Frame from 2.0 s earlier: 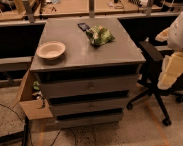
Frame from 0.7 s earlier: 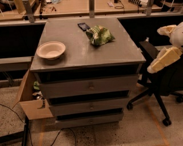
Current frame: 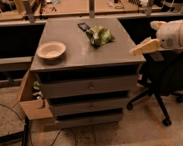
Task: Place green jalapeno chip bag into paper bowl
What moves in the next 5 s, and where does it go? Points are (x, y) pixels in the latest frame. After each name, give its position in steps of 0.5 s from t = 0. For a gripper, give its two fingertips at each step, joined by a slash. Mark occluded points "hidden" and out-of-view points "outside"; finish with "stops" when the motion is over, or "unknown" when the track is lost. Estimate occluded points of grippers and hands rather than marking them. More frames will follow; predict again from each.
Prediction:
robot gripper: (131, 52)/(152, 24) (123, 42)/(150, 21) (121, 40)/(150, 21) (117, 39)/(147, 22) (110, 39)/(140, 25) (104, 37)/(132, 24) (97, 35)/(124, 23) (92, 33)/(116, 22) (87, 33)/(110, 22) (89, 35)/(106, 26) (91, 36)/(101, 30)

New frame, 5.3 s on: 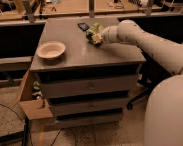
green jalapeno chip bag: (96, 34) (95, 28) (91, 19) (86, 18) (71, 15) (59, 21) (54, 23) (51, 26) (43, 31) (43, 36) (47, 40)
robot gripper: (93, 37)/(98, 32) (94, 31)/(97, 27) (91, 22)/(94, 18) (86, 21)/(90, 17) (71, 18)/(74, 14) (60, 23)/(64, 19) (56, 25)/(59, 21) (53, 27)/(56, 23) (44, 31)/(47, 28) (44, 36)/(47, 32) (48, 41)/(51, 37)

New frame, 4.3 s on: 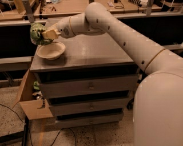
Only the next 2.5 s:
green jalapeno chip bag: (41, 34) (46, 39) (47, 43) (46, 46) stops
robot gripper: (42, 35)/(45, 31) (47, 39)/(50, 36) (46, 44)/(56, 35) (44, 45)/(64, 29) (52, 43)/(77, 25) (60, 42)/(87, 25)

